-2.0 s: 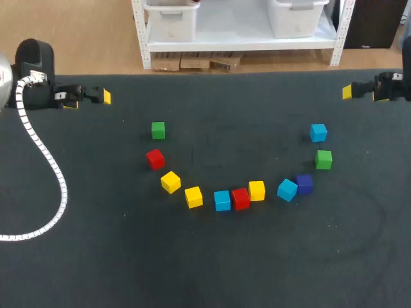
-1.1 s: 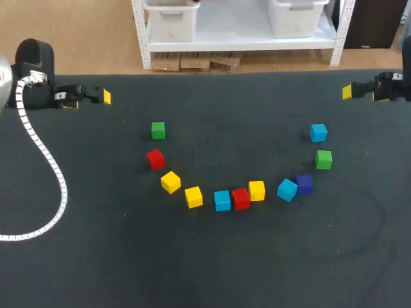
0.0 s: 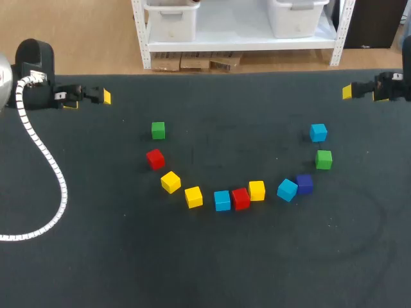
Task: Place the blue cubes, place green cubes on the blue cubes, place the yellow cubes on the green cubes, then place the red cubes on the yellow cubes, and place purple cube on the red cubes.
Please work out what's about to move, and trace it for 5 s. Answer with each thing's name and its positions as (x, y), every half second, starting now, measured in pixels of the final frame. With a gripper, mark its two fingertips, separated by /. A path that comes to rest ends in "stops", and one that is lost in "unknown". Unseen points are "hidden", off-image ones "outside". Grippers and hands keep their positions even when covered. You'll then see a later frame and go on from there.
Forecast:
blue cube: (318, 133) (318, 133) (318, 133) (318, 133) (318, 133) (318, 133) (319, 133) (302, 121) (277, 132) (264, 140) (253, 146)
robot's right gripper: (346, 96)/(375, 98) (346, 96)/(375, 98) (340, 98)/(368, 91) (317, 119)/(347, 105) (308, 126)/(339, 115) (304, 131)/(336, 123) (312, 132)/(327, 128) (296, 119)/(306, 115) (268, 131)/(274, 124) (257, 149)/(257, 139) (249, 153)/(246, 143)

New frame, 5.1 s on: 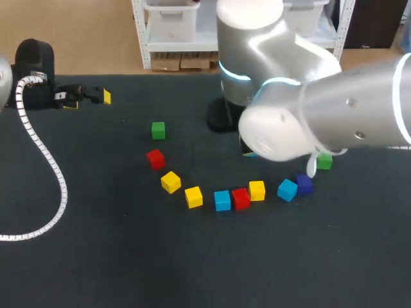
blue cube: (251, 148) (250, 138) (245, 141) stops
blue cube: (287, 190) (287, 190) (287, 190) (287, 190) (287, 190) (287, 190) (287, 190) (287, 190) (287, 190) (286, 185) (285, 172)
robot's right gripper: (247, 152)/(245, 142) (246, 140)/(244, 131) (243, 145)/(240, 130) (249, 145)/(245, 125) (247, 140)/(246, 131) (249, 139)/(248, 115) (268, 116)/(281, 93) (279, 151)/(293, 126) (276, 180)/(291, 154) (277, 191)/(290, 165) (283, 191)/(289, 177)

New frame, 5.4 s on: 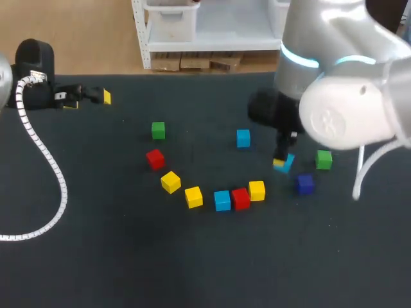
blue cube: (284, 162) (253, 153) (235, 149) (231, 145) (230, 142) (228, 139) (228, 138) stops
robot's right gripper: (279, 165)/(281, 155) (250, 152)/(247, 141) (230, 154)/(226, 144) (221, 143)/(219, 134) (221, 142)/(218, 133) (224, 141)/(222, 132) (224, 141)/(222, 132) (225, 146)/(221, 131) (227, 141)/(224, 117) (231, 146)/(229, 123) (228, 140)/(227, 132)

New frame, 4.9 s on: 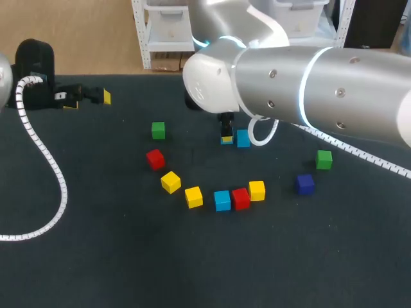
robot's right gripper: (228, 140)/(227, 131) (228, 141)/(227, 133) (229, 144)/(228, 135) (229, 144)/(228, 136) (229, 145)/(228, 133) (227, 139)/(225, 114) (245, 136)/(245, 111) (253, 149)/(254, 121) (293, 88)/(308, 61) (322, 75)/(342, 49) (333, 82)/(356, 56)

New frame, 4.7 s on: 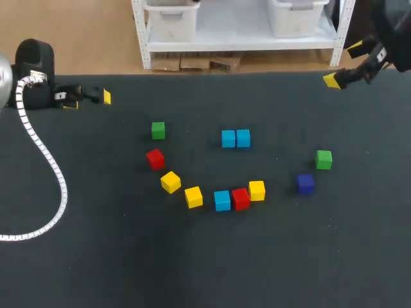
blue cube: (222, 201) (222, 201) (222, 201) (222, 201) (222, 201) (222, 201) (222, 201) (222, 201) (221, 198) (219, 194) (213, 179)
robot's left gripper: (76, 104)/(107, 100) (76, 104)/(107, 100) (76, 104)/(107, 100) (80, 101)/(112, 102) (125, 110)/(155, 130) (172, 131)/(190, 163) (196, 152)/(197, 188) (212, 166)/(209, 199) (217, 173)/(219, 206) (217, 181)/(220, 204) (212, 174)/(212, 185)

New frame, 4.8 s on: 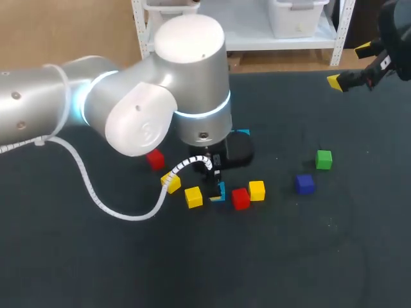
blue cube: (218, 191) (206, 161) (213, 146) (214, 140) stops
robot's left gripper: (215, 185)/(216, 196) (205, 156)/(204, 167) (211, 140)/(210, 150) (212, 134)/(212, 143) (211, 132)/(211, 141) (209, 133)/(209, 141) (210, 133)/(210, 141) (211, 135)/(212, 143) (211, 126)/(213, 145) (174, 105)/(188, 125) (146, 115)/(171, 133)

